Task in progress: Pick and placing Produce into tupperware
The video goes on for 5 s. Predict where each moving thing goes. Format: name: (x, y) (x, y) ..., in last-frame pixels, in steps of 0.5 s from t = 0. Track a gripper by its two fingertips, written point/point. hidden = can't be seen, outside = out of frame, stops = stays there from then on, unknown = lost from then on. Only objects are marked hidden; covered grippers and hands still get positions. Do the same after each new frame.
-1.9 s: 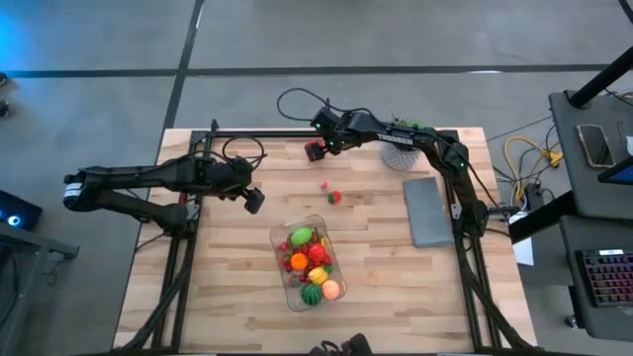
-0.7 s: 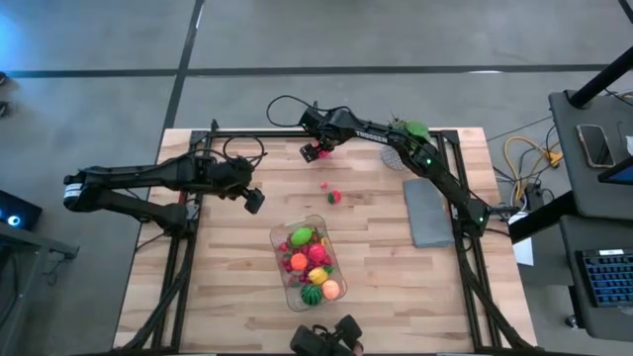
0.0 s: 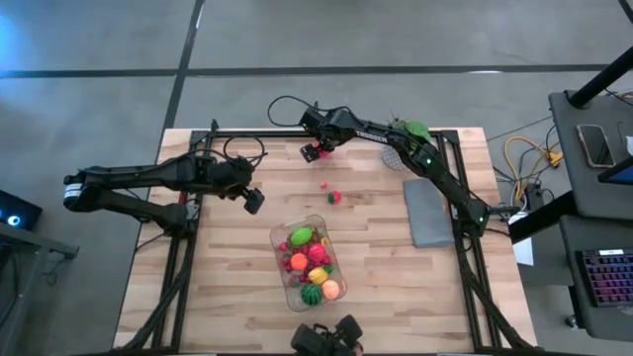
red toy apple: (320, 150) (320, 150) (320, 150) (319, 149) (317, 169) (314, 189) (312, 209) (311, 244) (307, 269) (299, 274) (299, 274)
robot's left gripper: (249, 184)/(263, 196) (249, 184)/(263, 196) (249, 185)/(263, 196) (249, 185)/(263, 196) (249, 184)/(263, 196) (251, 183)/(264, 195) (247, 175)/(263, 185) (253, 178)/(269, 184) (266, 179)/(281, 186) (307, 178)/(317, 191) (319, 175)/(326, 190)
robot's right gripper: (316, 155)/(331, 146) (315, 156)/(330, 147) (315, 155)/(330, 147) (316, 155)/(329, 148) (319, 157)/(331, 150) (313, 168)/(325, 158) (314, 217)/(319, 200) (317, 258)/(321, 239) (316, 227)/(323, 205) (344, 170)/(361, 153) (368, 159)/(386, 145)

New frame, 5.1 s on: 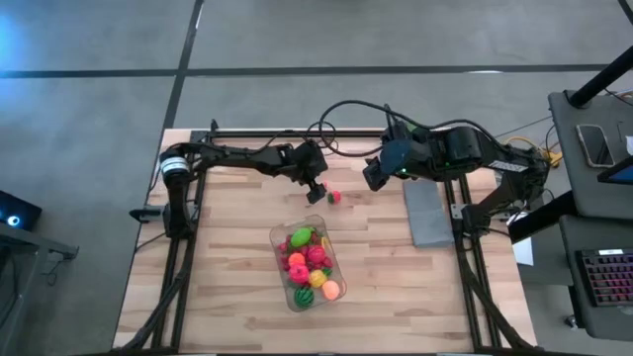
small pink toy cherry: (323, 185) (323, 185) (323, 185) (323, 185) (323, 185) (323, 185) (324, 183) (323, 188) (303, 251) (313, 266) (312, 266)
robot's left gripper: (319, 175)/(326, 190) (318, 174)/(323, 189) (320, 175)/(325, 191) (321, 178)/(324, 191) (321, 181)/(325, 191) (322, 181)/(325, 188) (324, 183)/(326, 185) (326, 181)/(326, 184) (315, 235)/(316, 239) (313, 254)/(316, 262) (295, 240)/(301, 253)
robot's right gripper: (368, 160)/(386, 146) (368, 163)/(387, 150) (369, 163)/(388, 151) (368, 163)/(387, 151) (368, 162)/(387, 151) (368, 162)/(387, 152) (370, 163)/(388, 152) (370, 169)/(388, 157) (370, 190)/(385, 175) (370, 196)/(385, 180) (344, 205)/(354, 189)

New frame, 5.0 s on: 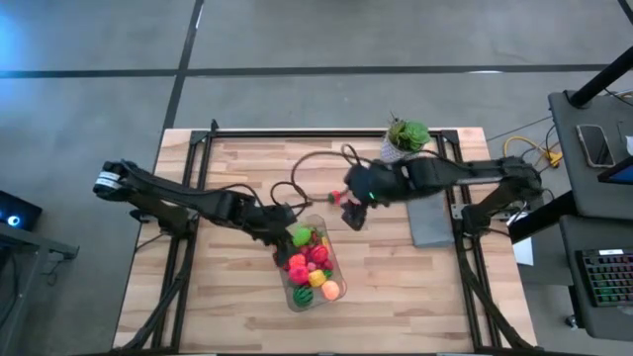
toy strawberry: (334, 197) (334, 197) (334, 197) (334, 194) (345, 195) (352, 193) (352, 193) (351, 193) hidden (348, 193) (348, 193)
robot's left gripper: (295, 240)/(301, 253) (261, 222)/(270, 233) (247, 222)/(256, 230) (248, 223)/(257, 231) (248, 223)/(258, 233) (248, 223)/(258, 233) (248, 223)/(257, 233) (248, 223)/(257, 233) (249, 223)/(258, 233) (249, 221)/(258, 231) (253, 220)/(262, 229)
robot's right gripper: (344, 205)/(354, 189) (346, 201)/(354, 189) (335, 199)/(340, 185) (331, 201)/(334, 184) (332, 199)/(338, 181) (344, 196)/(351, 178) (350, 198)/(358, 180) (349, 200)/(355, 184) (350, 202)/(354, 191) (343, 199)/(349, 188) (345, 196)/(356, 184)

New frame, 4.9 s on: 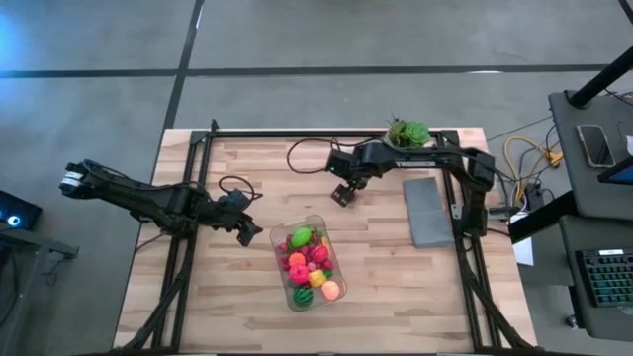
toy strawberry: (348, 193) (348, 193) (349, 195) (349, 196) (349, 196) (349, 196) (349, 196) (346, 194) (326, 220) (319, 264) (321, 271)
robot's right gripper: (345, 193)/(356, 181) (344, 198)/(358, 185) (343, 202)/(357, 190) (344, 201)/(358, 190) (344, 202)/(358, 190) (345, 201)/(356, 192) (346, 200)/(355, 193) (345, 200)/(353, 193) (325, 222)/(329, 215) (314, 263)/(319, 251) (305, 231)/(309, 215)

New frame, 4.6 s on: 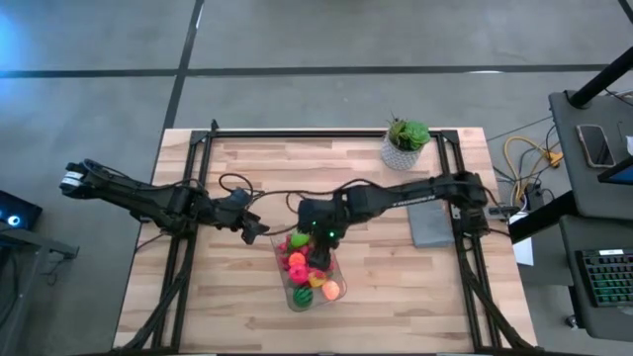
robot's left gripper: (261, 219)/(269, 227) (259, 231)/(266, 239) (251, 212)/(247, 226) (233, 206)/(224, 219) (231, 200)/(224, 215) (241, 204)/(236, 220) (251, 204)/(248, 217) (254, 209)/(253, 219) stops
robot's right gripper: (310, 264)/(315, 251) (308, 223)/(313, 206) (324, 220)/(326, 203) (356, 210)/(357, 198) (406, 199)/(401, 184) (418, 210)/(408, 194) (420, 231)/(407, 216) (397, 204)/(397, 192) stops

